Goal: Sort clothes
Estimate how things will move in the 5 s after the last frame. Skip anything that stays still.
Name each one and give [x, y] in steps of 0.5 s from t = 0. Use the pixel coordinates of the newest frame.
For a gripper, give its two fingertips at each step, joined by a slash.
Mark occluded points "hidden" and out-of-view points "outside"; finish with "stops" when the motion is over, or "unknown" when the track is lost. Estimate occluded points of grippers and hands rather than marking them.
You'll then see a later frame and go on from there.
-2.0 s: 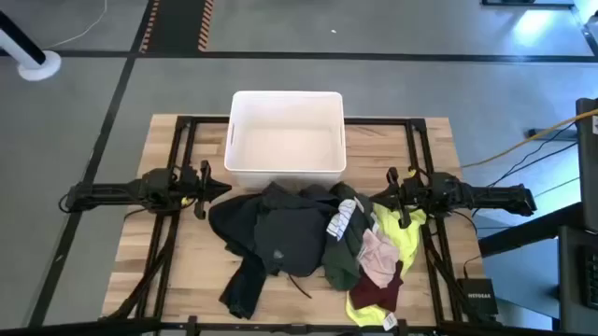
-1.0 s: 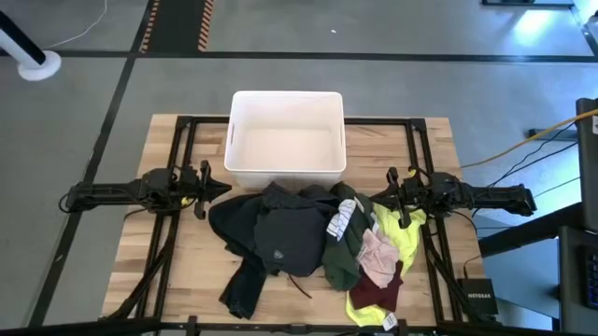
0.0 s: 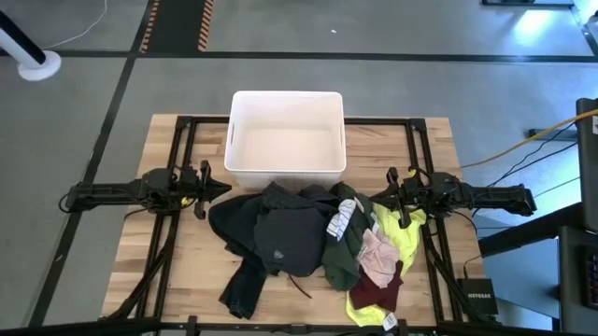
dark gray drawstring shorts: [292, 231] [292, 231] [292, 231] [292, 231] [292, 231] [292, 231] [292, 231] [292, 231] [292, 231] [290, 225] [288, 218]
robot's left gripper: [229, 188]/[229, 188] [229, 188]/[229, 188] [222, 180]/[222, 180] [219, 182]/[219, 182] [207, 184]/[207, 184] [215, 179]/[215, 179] [224, 177]/[224, 177] [219, 173]/[219, 173] stops
robot's right gripper: [370, 201]/[369, 200] [369, 198]/[369, 196] [370, 196]/[370, 195] [372, 188]/[372, 187] [382, 172]/[382, 171] [348, 191]/[347, 189] [327, 211]/[327, 208] [315, 204]/[317, 185] [310, 219]/[309, 200] [304, 222]/[303, 211] [302, 214]/[302, 212]

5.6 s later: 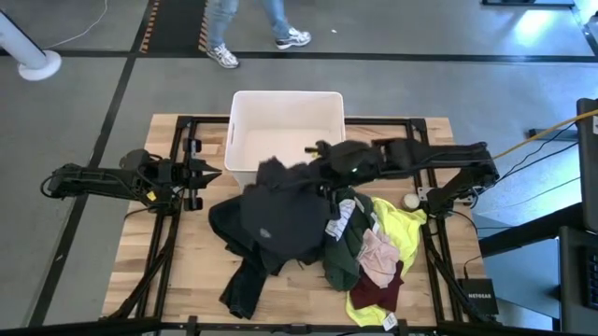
dark gray drawstring shorts: [285, 209] [294, 147] [301, 99] [303, 110] [295, 131] [290, 148] stops
robot's right gripper: [298, 187]/[298, 185] [308, 133]/[309, 131] [327, 57]/[328, 55] [306, 88]/[307, 86] [289, 121]/[289, 119] [291, 137]/[293, 130] [293, 143]/[295, 129] [301, 223]/[298, 207] [310, 246]/[309, 230] [306, 261]/[303, 244] [301, 263]/[298, 242]

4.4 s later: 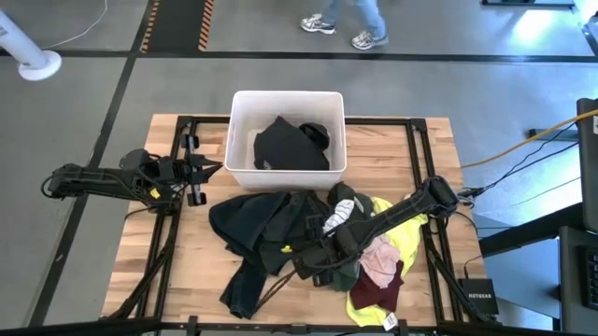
white striped sock: [338, 219] [338, 219] [338, 219] [335, 220] [335, 222] [336, 224] [335, 227] [332, 231] [329, 235] stops
dark green garment: [344, 240] [344, 240] [344, 240] [343, 240] [342, 240] [341, 241] [338, 242] [335, 243] stops
robot's left gripper: [219, 165]/[219, 165] [219, 165]/[219, 165] [222, 167]/[222, 167] [230, 174]/[230, 174] [232, 187]/[232, 187] [236, 197]/[236, 197] [237, 203]/[237, 203] [248, 217]/[248, 217] [253, 224]/[253, 224] [253, 225]/[253, 225] [239, 214]/[239, 214]
robot's right gripper: [307, 259]/[305, 244] [302, 263]/[298, 242] [299, 266]/[296, 246] [288, 241]/[291, 223] [284, 244]/[289, 226] [278, 239]/[282, 221] [269, 226]/[272, 209] [262, 221]/[263, 203] [259, 225]/[260, 207] [261, 224]/[260, 211] [263, 225]/[263, 221]

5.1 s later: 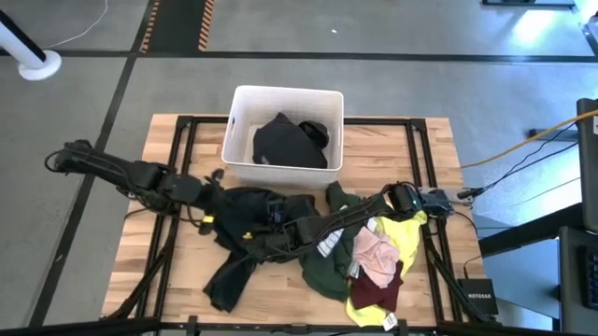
dark blue jeans: [254, 236] [252, 225] [252, 202] [261, 136] [272, 95] [293, 72] [279, 116] [274, 129] [286, 108] [287, 113] [281, 120]
white striped sock: [331, 240] [325, 237] [318, 234] [311, 233] stops
robot's left gripper: [236, 208]/[236, 208] [219, 192]/[219, 192] [213, 186]/[213, 186] stops
robot's right gripper: [262, 229]/[262, 224] [262, 221]/[263, 216] [272, 184]/[275, 178] [297, 122]/[302, 116] [313, 66]/[320, 61] [324, 51]/[330, 47] [292, 98]/[296, 94] [288, 116]/[291, 111] [318, 82]/[322, 79] [304, 102]/[308, 98] [285, 109]/[289, 105]

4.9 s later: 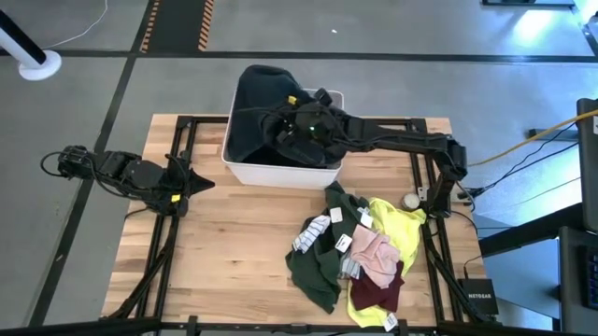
dark blue jeans: [281, 119] [282, 124] [283, 128] [285, 130] stops
robot's right gripper: [286, 108]/[290, 104] [277, 123]/[282, 118] [274, 125]/[284, 113] [276, 113]/[287, 102] [274, 138]/[284, 128] [270, 140]/[280, 130] [271, 145]/[280, 131] [288, 217]/[292, 199] [306, 246]/[305, 229] [307, 243]/[306, 228] [309, 233]/[308, 232]

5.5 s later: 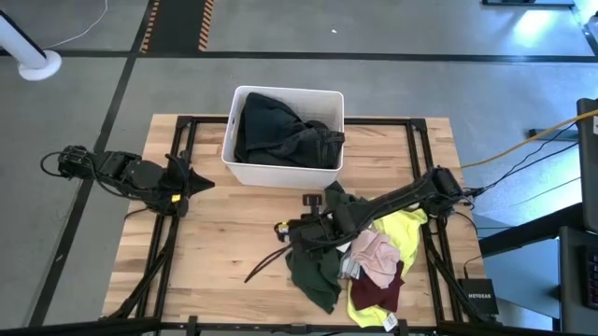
white striped sock: [296, 231] [276, 201] [268, 165] [271, 145] [273, 133] [272, 126] [276, 134] [279, 155] stops
robot's right gripper: [299, 225]/[299, 224] [279, 201]/[280, 200] [278, 163]/[278, 162] [281, 140]/[281, 139] [281, 127]/[282, 126] [283, 122]/[283, 121] [284, 128]/[287, 124] [285, 151]/[290, 140] [309, 227]/[311, 213] [344, 271]/[345, 257] [350, 271]/[350, 258]

